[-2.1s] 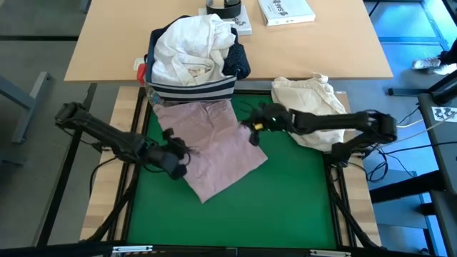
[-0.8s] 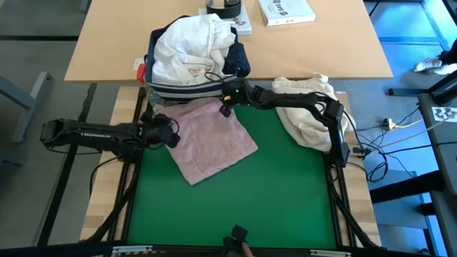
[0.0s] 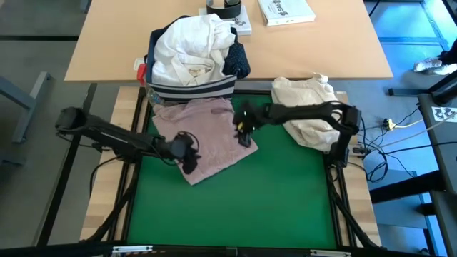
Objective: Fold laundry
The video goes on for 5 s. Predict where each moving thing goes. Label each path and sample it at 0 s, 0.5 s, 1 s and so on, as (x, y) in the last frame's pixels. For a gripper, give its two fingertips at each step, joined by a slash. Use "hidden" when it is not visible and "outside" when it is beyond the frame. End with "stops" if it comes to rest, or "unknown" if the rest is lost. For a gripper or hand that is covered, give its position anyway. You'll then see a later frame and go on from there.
pink cloth: (206, 138) (208, 152) (210, 159) (211, 167) (212, 170) (212, 170) (214, 170) (216, 171) (216, 171) (215, 161) (214, 150)
robot's left gripper: (199, 154)/(201, 159) (208, 189)/(209, 195) (194, 203)/(194, 210) (200, 160)/(202, 167) (171, 141)/(176, 144) (170, 141)/(175, 143) (178, 142)/(179, 143) (182, 144)/(182, 144) (181, 141)/(182, 141) (180, 129)/(180, 129) (173, 114)/(173, 114)
robot's right gripper: (234, 138)/(236, 132) (255, 168)/(255, 161) (257, 187)/(255, 179) (255, 147)/(255, 139) (246, 132)/(249, 127) (243, 132)/(246, 127) (241, 140)/(244, 136) (243, 143)/(245, 139) (243, 142)/(243, 141) (244, 128)/(244, 128) (249, 115)/(249, 115)

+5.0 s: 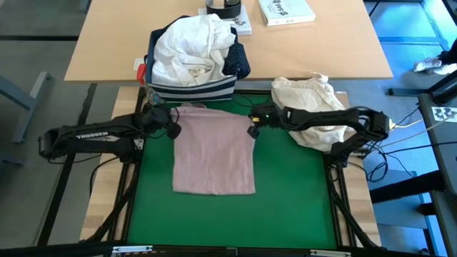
pink cloth: (214, 150) (214, 148) (215, 146) (216, 146) (217, 146) (218, 147) (218, 147) (218, 147) (220, 148) (216, 157) (219, 188)
robot's left gripper: (173, 114)/(173, 114) (177, 106)/(177, 106) (183, 111)/(186, 114) (189, 159)/(189, 162) (175, 173)/(175, 177) (188, 181)/(187, 186) (189, 181)/(187, 190) (188, 181)/(186, 190) (188, 182)/(187, 185) (187, 197)/(187, 198) (190, 236)/(189, 237)
robot's right gripper: (249, 115)/(249, 115) (254, 107)/(254, 107) (249, 112)/(253, 108) (234, 155)/(235, 149) (241, 173)/(242, 167) (233, 184)/(233, 177) (237, 188)/(238, 176) (248, 190)/(248, 177) (249, 187)/(249, 179) (252, 193)/(252, 193) (260, 223)/(260, 223)

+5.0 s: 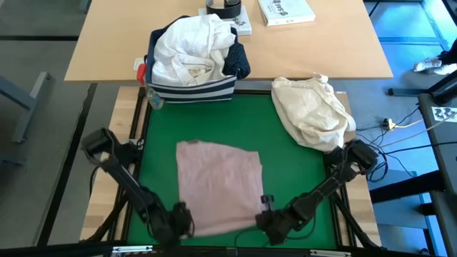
pink cloth: (219, 188) (217, 188) (212, 172) (209, 151) (211, 136) (210, 128) (208, 125) (208, 124) (208, 134) (208, 141) (207, 141)
robot's left gripper: (190, 236)/(189, 237) (184, 235)/(184, 235) (176, 175)/(176, 175) (178, 134)/(178, 135) (182, 121)/(182, 121) (178, 114)/(179, 114) (175, 109)/(180, 112) (186, 125)/(189, 129) (182, 141)/(185, 145) (188, 138)/(190, 143) (183, 145)/(185, 150)
robot's right gripper: (260, 223)/(260, 223) (258, 220)/(258, 220) (247, 180)/(247, 180) (242, 146)/(242, 146) (242, 121)/(242, 121) (237, 107)/(237, 107) (237, 105)/(243, 101) (227, 120)/(231, 114) (238, 140)/(241, 133) (241, 147)/(242, 139) (246, 153)/(248, 146)

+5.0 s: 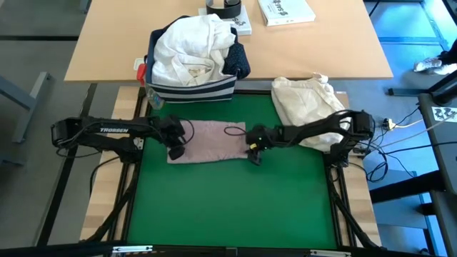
robot's left gripper: (183, 145)/(185, 150) (181, 128)/(185, 133) (175, 123)/(180, 126) (180, 126)/(181, 127) (179, 127)/(179, 127) (178, 125)/(178, 125) (166, 125)/(166, 125) (169, 122)/(170, 123) (185, 121)/(188, 124) (181, 143)/(184, 146) (192, 133)/(194, 137)
robot's right gripper: (246, 153)/(248, 146) (250, 145)/(252, 137) (249, 145)/(251, 137) (247, 150)/(248, 141) (246, 150)/(247, 142) (251, 149)/(252, 141) (253, 150)/(254, 142) (251, 149)/(252, 141) (236, 136)/(237, 127) (233, 149)/(234, 141) (228, 139)/(229, 130)

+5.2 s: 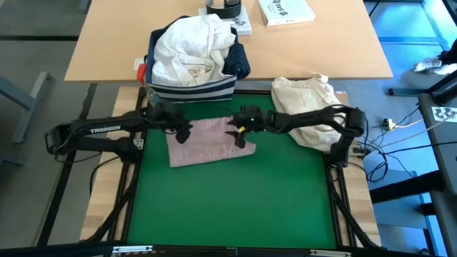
pink cloth: (208, 142) (208, 145) (206, 147) (207, 149) (216, 153) (218, 154) (228, 158) (234, 160) (245, 168) (273, 186) (298, 198)
robot's left gripper: (190, 123)/(193, 127) (185, 137)/(188, 141) (188, 131)/(190, 135) (184, 154)/(187, 158) (198, 168)/(199, 171) (195, 165)/(197, 168) (192, 168)/(193, 172) (193, 145)/(197, 149) (206, 180)/(208, 184) (203, 186)/(205, 190) (206, 183)/(207, 187)
robot's right gripper: (226, 133)/(227, 125) (231, 139)/(233, 131) (220, 148)/(222, 140) (236, 157)/(236, 149) (242, 140)/(244, 132) (220, 148)/(224, 141) (262, 163)/(259, 155) (231, 151)/(235, 143) (243, 174)/(245, 165) (284, 199)/(282, 190) (303, 204)/(301, 193)

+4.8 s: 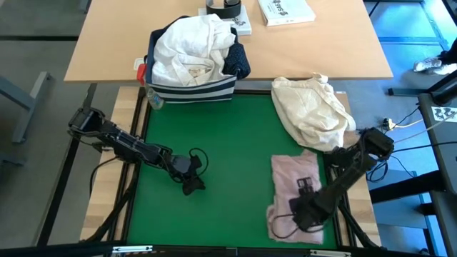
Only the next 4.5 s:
robot's left gripper: (204, 185)/(205, 189) (211, 159)/(211, 163) (202, 97)/(204, 102) (182, 60)/(189, 66) (176, 55)/(184, 59) (173, 56)/(177, 58) (185, 36)/(185, 36) (197, 32)/(197, 32) (204, 42)/(204, 42) (205, 44)/(205, 44)
robot's right gripper: (306, 205)/(304, 195) (280, 171)/(281, 160) (256, 107)/(261, 97) (252, 94)/(257, 86) (257, 88)/(261, 79) (258, 83)/(262, 74) (253, 73)/(259, 64) (237, 72)/(242, 64) (215, 77)/(219, 68) (207, 75)/(210, 67)

